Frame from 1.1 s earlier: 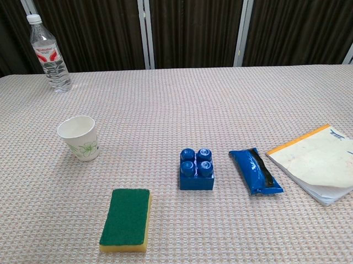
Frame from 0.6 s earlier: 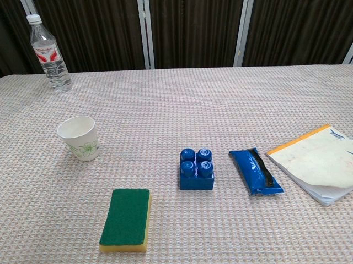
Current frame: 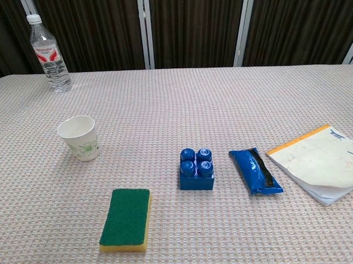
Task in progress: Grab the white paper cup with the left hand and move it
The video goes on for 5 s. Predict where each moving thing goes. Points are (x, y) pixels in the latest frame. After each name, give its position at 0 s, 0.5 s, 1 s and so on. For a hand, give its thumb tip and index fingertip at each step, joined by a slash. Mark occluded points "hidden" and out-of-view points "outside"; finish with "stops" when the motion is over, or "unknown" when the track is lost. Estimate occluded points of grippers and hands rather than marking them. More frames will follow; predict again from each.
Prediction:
white paper cup: (80, 138) (80, 138) (80, 138) (86, 134) (95, 128) (88, 130) (62, 143) (64, 141) (70, 139) (104, 117) (119, 139)
left robot hand: outside (14, 129)/(26, 84) (57, 142)/(71, 104) (77, 142)/(85, 111) (91, 136)/(91, 109) (85, 141)/(86, 112) (63, 155)/(71, 124) (69, 153)/(77, 124) (81, 152)/(83, 129) (117, 129)/(113, 105) (133, 152)/(131, 127)

